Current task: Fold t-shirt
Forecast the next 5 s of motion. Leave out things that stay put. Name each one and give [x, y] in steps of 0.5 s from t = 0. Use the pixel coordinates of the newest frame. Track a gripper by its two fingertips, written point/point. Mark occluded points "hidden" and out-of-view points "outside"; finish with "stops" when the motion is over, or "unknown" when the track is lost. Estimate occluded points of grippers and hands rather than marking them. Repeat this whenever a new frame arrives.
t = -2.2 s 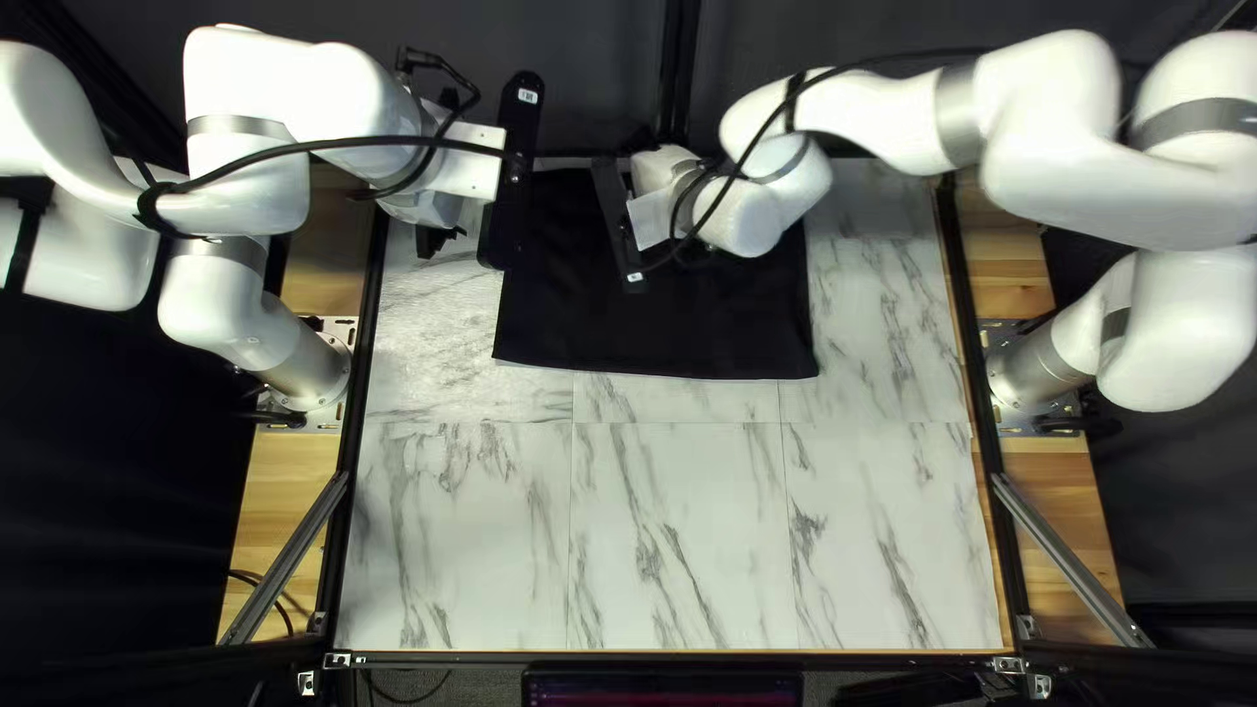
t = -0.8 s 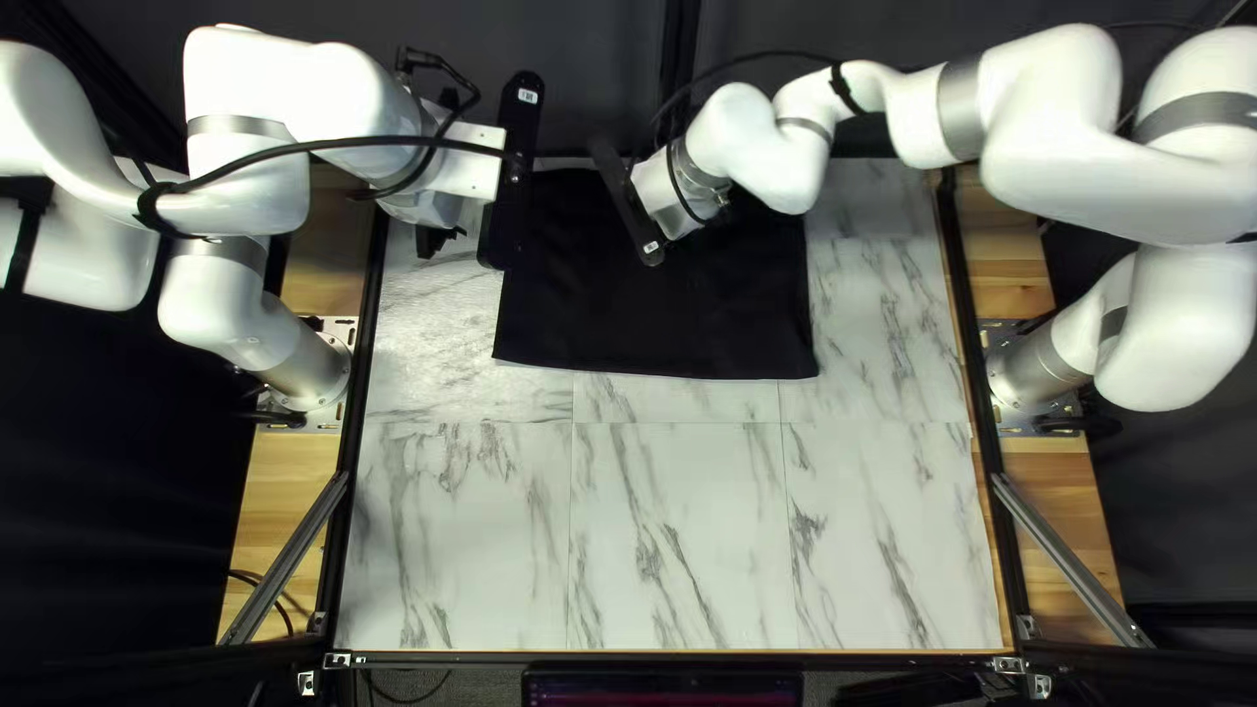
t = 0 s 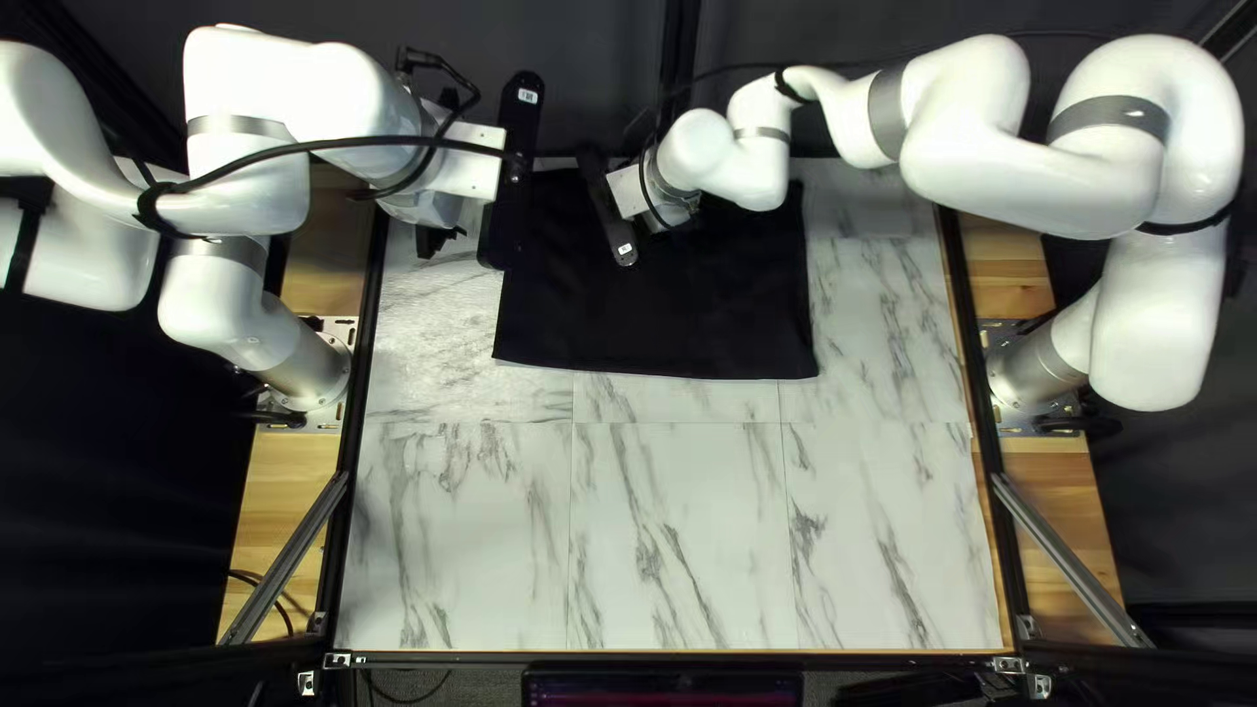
right gripper: [640, 212]/[642, 218] [661, 222]/[663, 228] [693, 231]/[695, 237] [711, 234]/[713, 240] [725, 239]/[727, 245] [723, 230]/[725, 235] [710, 221]/[711, 227] [699, 215]/[699, 221] [698, 211]/[698, 217] [693, 196]/[693, 202] [691, 182]/[691, 188]

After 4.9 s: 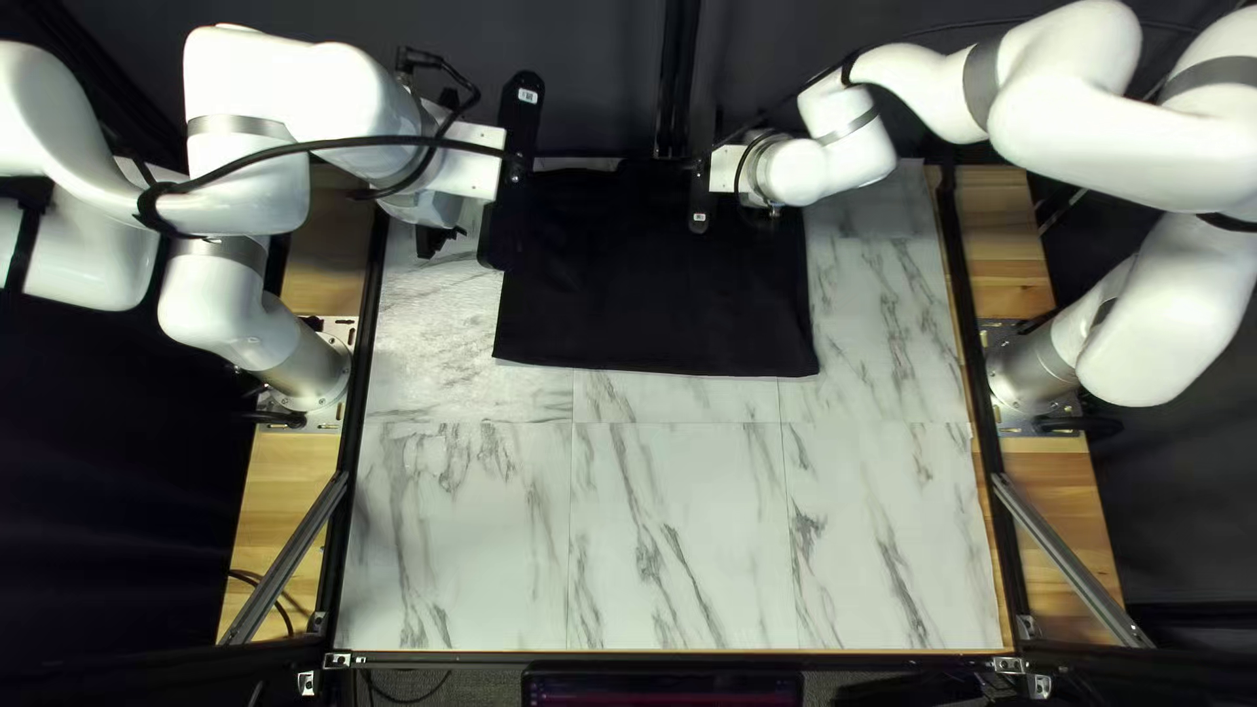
left gripper: [491, 212]/[487, 240] [491, 212]/[487, 240] [491, 212]/[487, 240] [491, 212]/[487, 240] [491, 212]/[487, 240] [491, 212]/[487, 240] [491, 212]/[487, 240] [491, 212]/[487, 240] [509, 230]/[503, 264] [516, 275]/[502, 314] [514, 301]/[496, 340]
right gripper: [689, 181]/[689, 187] [696, 187]/[696, 193] [752, 198]/[752, 204] [821, 210]/[821, 216] [897, 233]/[897, 239] [962, 250]/[962, 256] [996, 251]/[996, 257] [1008, 249]/[1008, 255] stops

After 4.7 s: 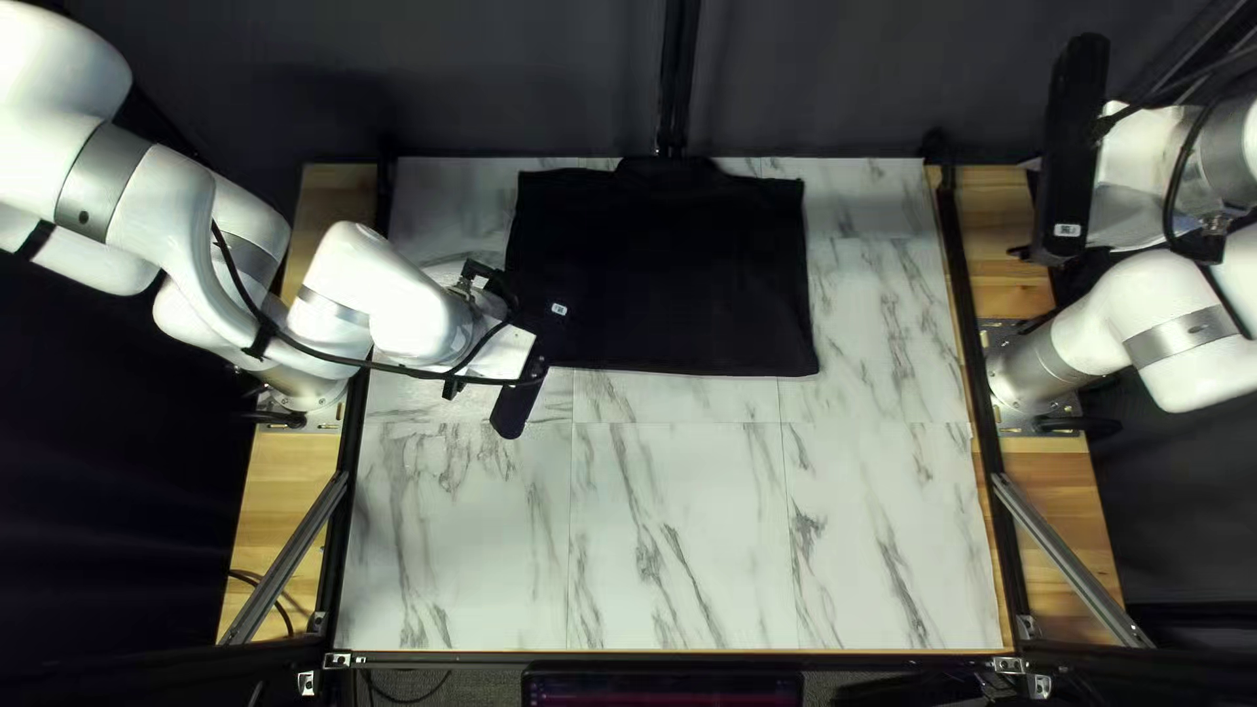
left gripper: [511, 298]/[493, 338] [516, 303]/[499, 342] [514, 311]/[496, 349] [512, 320]/[493, 356] [511, 325]/[491, 360] [510, 323]/[491, 357] [509, 325]/[492, 356] [507, 327]/[493, 354] [510, 329]/[500, 346] [514, 327]/[507, 338] [529, 316]/[524, 325]

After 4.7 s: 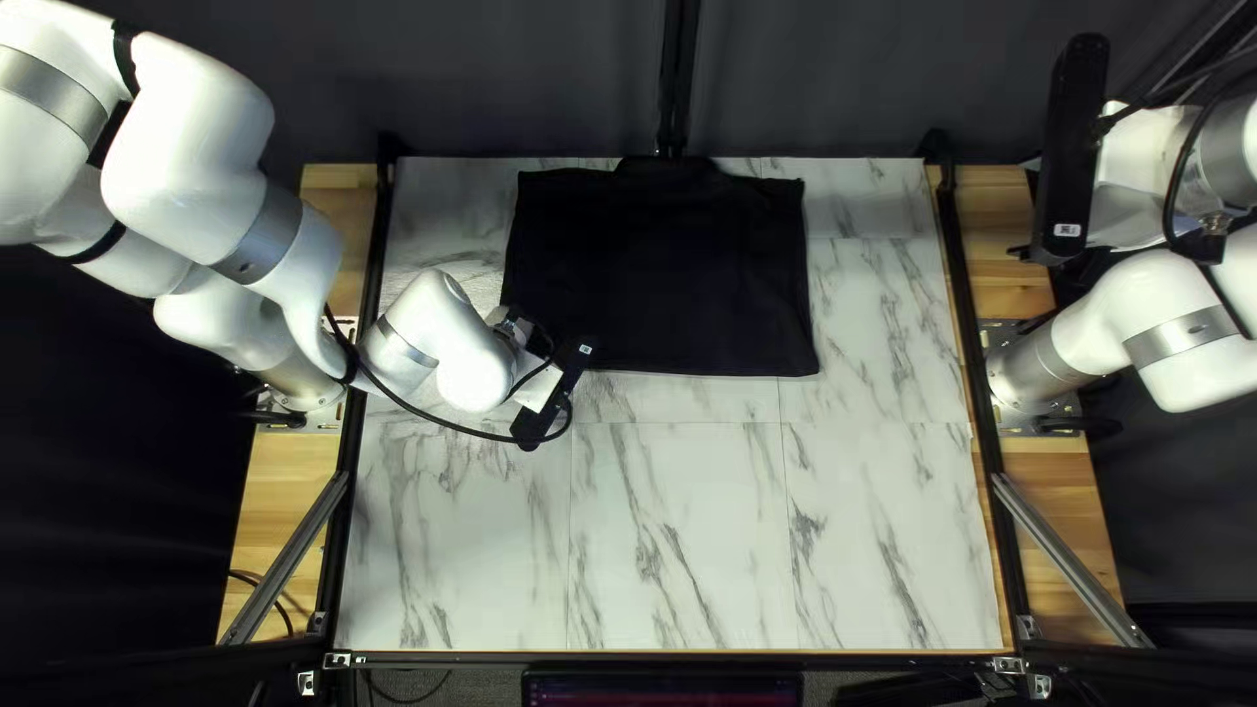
black t-shirt: [658, 269] [661, 268] [665, 268] [670, 267] [680, 268] [690, 269] [691, 274] [684, 286] [673, 309] [654, 344] [629, 383]
left gripper: [515, 326]/[509, 336] [537, 310]/[532, 319] [560, 294]/[555, 302] [584, 282]/[580, 290] [614, 286]/[610, 294] [645, 291]/[641, 299] [637, 322]/[638, 328] [610, 368]/[614, 374] [584, 409]/[588, 415] [553, 454]/[557, 460] [520, 498]/[524, 504]

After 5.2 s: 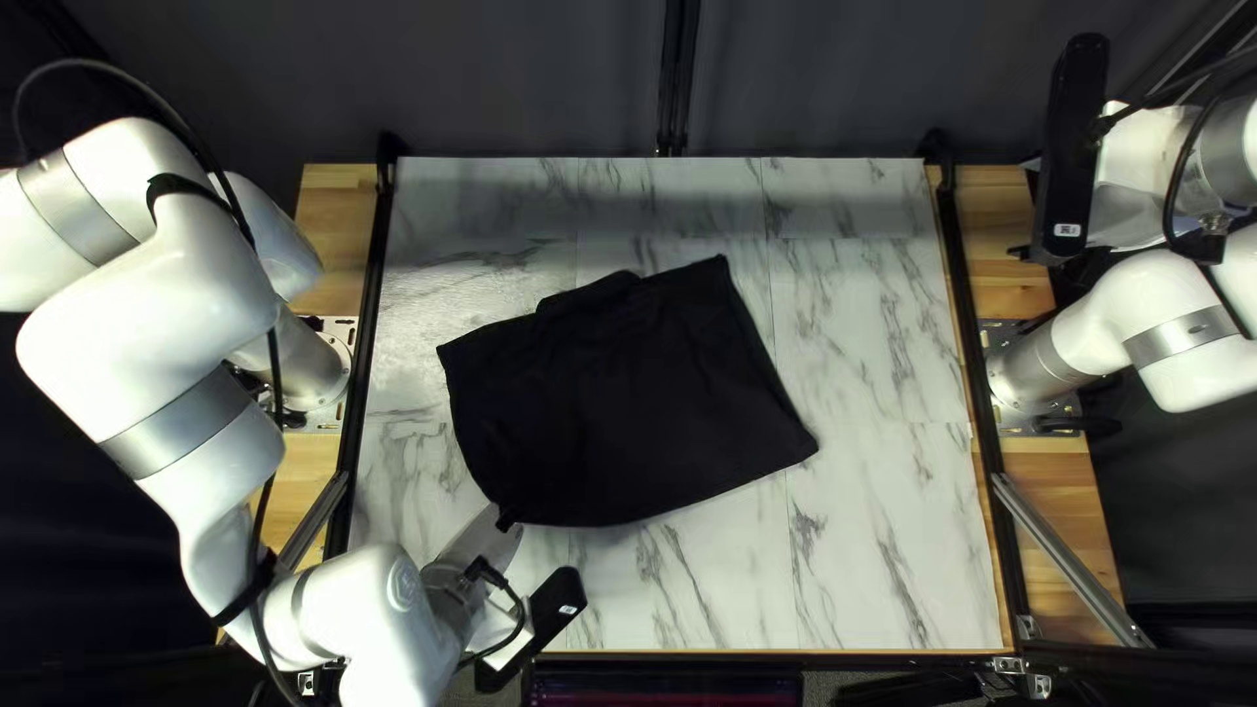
black t-shirt: [619, 399] [636, 394] [654, 388] [667, 386] [682, 386] [690, 388] stops
left gripper: [507, 515]/[511, 520] [583, 472]/[587, 478] [659, 430]/[663, 436] [722, 404]/[726, 410] [773, 418]/[776, 424] [799, 426]/[802, 433] [751, 429]/[755, 437] [678, 434]/[682, 441] [611, 436]/[615, 441] [576, 421]/[580, 427] [548, 408]/[551, 413]

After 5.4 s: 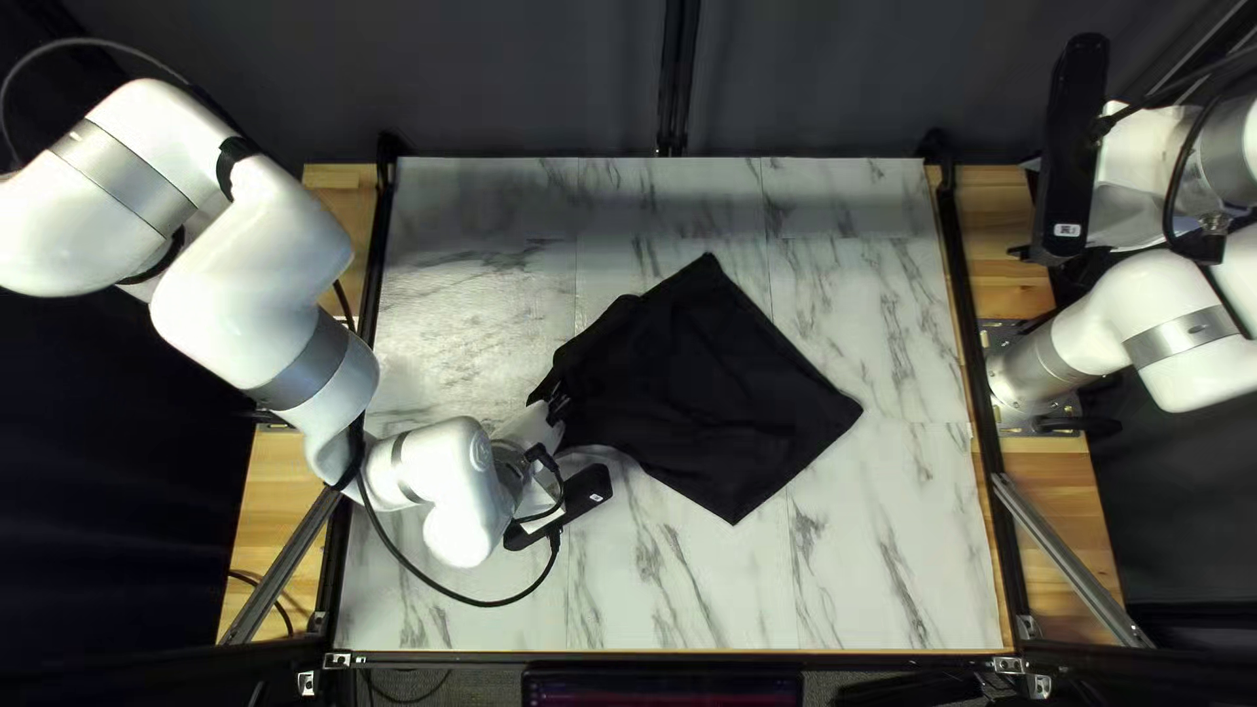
left gripper: [556, 403]/[560, 409] [573, 412]/[577, 418] [568, 412]/[572, 418] [586, 419]/[591, 424] [604, 426]/[609, 430] [616, 431]/[622, 433] [601, 425]/[607, 426] [587, 419]/[593, 419] [568, 413]/[574, 413] [562, 413]/[568, 413] [581, 416]/[587, 416]

